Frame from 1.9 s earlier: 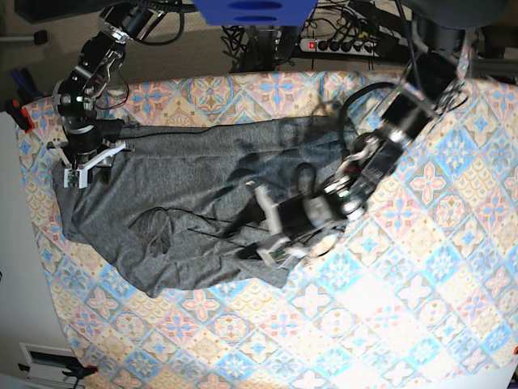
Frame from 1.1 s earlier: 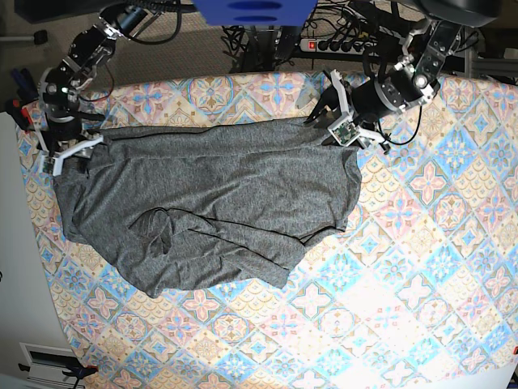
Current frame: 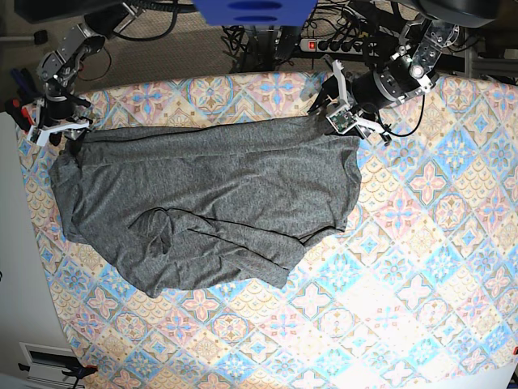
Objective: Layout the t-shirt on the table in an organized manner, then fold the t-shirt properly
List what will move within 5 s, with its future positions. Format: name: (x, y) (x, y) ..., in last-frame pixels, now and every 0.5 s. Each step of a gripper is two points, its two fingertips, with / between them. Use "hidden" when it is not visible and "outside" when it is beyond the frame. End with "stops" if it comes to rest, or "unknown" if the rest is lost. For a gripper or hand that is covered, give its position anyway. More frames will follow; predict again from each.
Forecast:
robot's left gripper: (321, 133)/(307, 115) (321, 133)/(307, 115) (321, 133)/(307, 115) (320, 124)/(307, 107) (320, 114)/(307, 97) (293, 118)/(268, 94) (312, 130)/(287, 117) (350, 100)/(329, 94) (336, 125)/(317, 118) (317, 138)/(299, 132) (312, 128)/(310, 127)
robot's right gripper: (80, 147)/(65, 138) (80, 161)/(65, 152) (81, 163)/(68, 153) (69, 161)/(68, 160) (37, 156)/(37, 156) (48, 155)/(47, 155) (47, 152)/(46, 152) (50, 153)/(49, 153) (50, 153)/(49, 153) (50, 153)/(49, 153) (40, 162)/(39, 162)

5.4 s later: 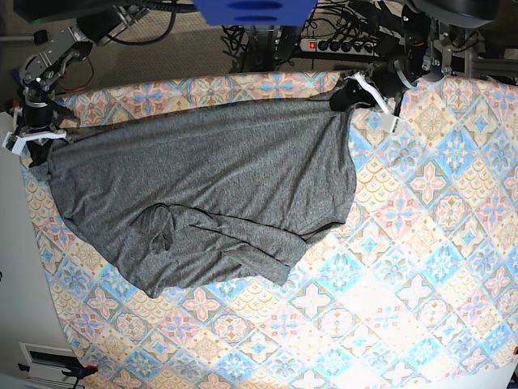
grey t-shirt: (206, 189) (208, 175) (209, 175) (211, 180) (215, 188) (216, 190) (215, 189) (215, 188) (218, 189) stops
robot's left gripper: (337, 114)/(336, 113) (364, 103)/(363, 102) (361, 113)/(359, 112) (362, 123)/(360, 122) (368, 140)/(367, 140) (372, 145)/(370, 145) (372, 137)/(370, 137) (370, 145)/(368, 145) (372, 139)/(370, 139) (367, 135)/(365, 135) (376, 134)/(356, 129)
robot's right gripper: (45, 153)/(44, 153) (54, 120)/(53, 119) (50, 131)/(49, 130) (58, 138)/(58, 138) (63, 144)/(63, 144) (57, 165)/(56, 164) (46, 173)/(45, 173) (65, 158)/(65, 157) (71, 167)/(70, 167) (70, 169)/(70, 169) (59, 172)/(47, 165)

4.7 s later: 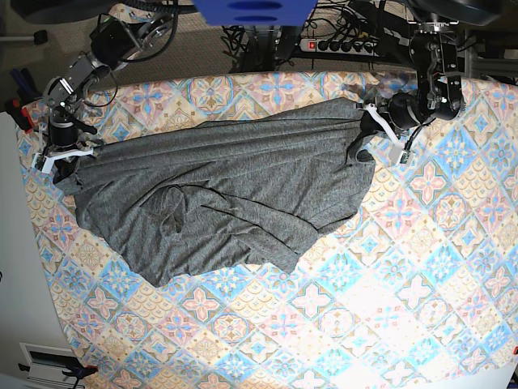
grey t-shirt: (220, 190) (222, 188) (222, 188) (222, 188) (222, 188) (221, 187) (219, 184) (212, 182) (203, 181) (203, 177) (202, 171)
robot's left gripper: (367, 135)/(365, 135) (375, 138)/(352, 132) (371, 158)/(348, 151) (369, 170)/(346, 163) (371, 183)/(347, 176) (354, 196)/(332, 187) (354, 189)/(332, 180) (354, 189)/(332, 181) (354, 238)/(332, 232) (321, 232)/(303, 228) (280, 214)/(278, 213)
robot's right gripper: (71, 169)/(70, 169) (50, 174)/(38, 168) (56, 179)/(43, 173) (83, 206)/(64, 202) (90, 223)/(74, 218) (114, 219)/(98, 216) (94, 206)/(93, 206) (75, 186)/(73, 186) (89, 187)/(67, 185) (84, 189)/(62, 187) (79, 190)/(57, 187)

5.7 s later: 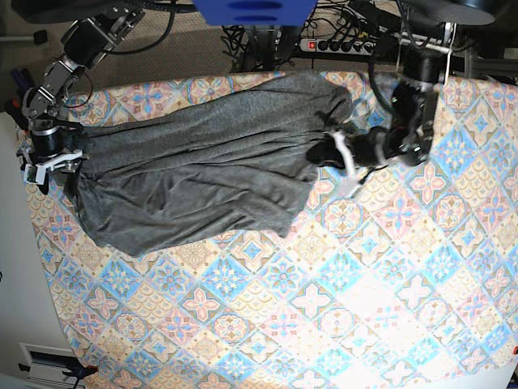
grey t-shirt: (201, 163) (215, 158) (222, 155) (222, 155) (222, 155) (222, 155) (222, 155) (221, 156) (222, 155) (226, 149) (229, 143)
robot's left gripper: (316, 162)/(315, 162) (343, 149)/(343, 148) (365, 140)/(364, 140) (366, 137)/(365, 136) (366, 137)/(365, 136) (366, 137)/(365, 136) (366, 137)/(365, 136) (365, 137)/(364, 137) (367, 172)/(366, 172) (365, 194)/(364, 193) (354, 158)/(353, 157)
robot's right gripper: (73, 189)/(52, 185) (91, 220)/(67, 219) (118, 237)/(95, 238) (124, 242)/(102, 241) (148, 244)/(127, 247) (146, 237)/(127, 237) (153, 230)/(136, 235) (132, 239)/(130, 239) (109, 243)/(107, 244) (88, 233)/(85, 233) (80, 214)/(78, 214)

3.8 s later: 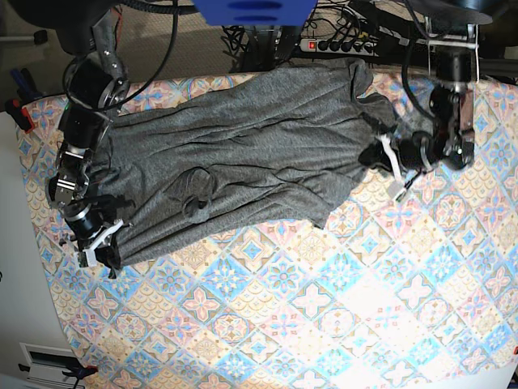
grey t-shirt: (221, 157) (224, 151) (228, 145) (229, 140) (229, 137) stops
robot's left gripper: (367, 161)/(366, 160) (366, 197)/(365, 197) (357, 175)/(356, 174) (352, 140)/(351, 139) (348, 120)/(347, 119) (332, 104)/(331, 103) (335, 102)/(330, 94) (330, 124)/(315, 110) (316, 121)/(302, 106) (297, 106)/(284, 90) (296, 104)/(284, 89)
robot's right gripper: (114, 256)/(111, 256) (90, 240)/(87, 240) (81, 219)/(79, 218) (74, 211)/(71, 211) (60, 190)/(58, 189) (58, 171)/(56, 170) (62, 173)/(48, 166) (46, 185)/(31, 176) (116, 206)/(96, 207) (221, 187)/(202, 198) (256, 163)/(241, 178)

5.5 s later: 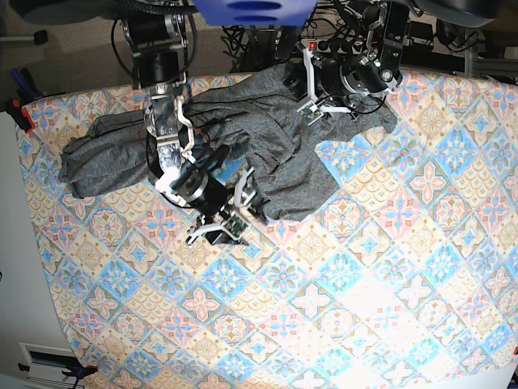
grey t-shirt: (228, 135) (228, 135) (230, 134) (230, 134) (223, 139) (222, 152) stops
robot's left gripper: (296, 104)/(284, 88) (296, 104)/(284, 88) (296, 104)/(284, 88) (296, 104)/(284, 88) (302, 124)/(289, 111) (313, 151)/(300, 138) (314, 151)/(301, 138) stops
robot's right gripper: (255, 214)/(240, 230) (256, 179)/(242, 193) (280, 166)/(268, 183) (276, 172)/(275, 173) (221, 196)/(220, 197) (176, 228)/(175, 228) (167, 225)/(167, 226) (167, 227)/(167, 227) (187, 218)/(169, 225) (165, 233)/(149, 235) (153, 213)/(137, 216)

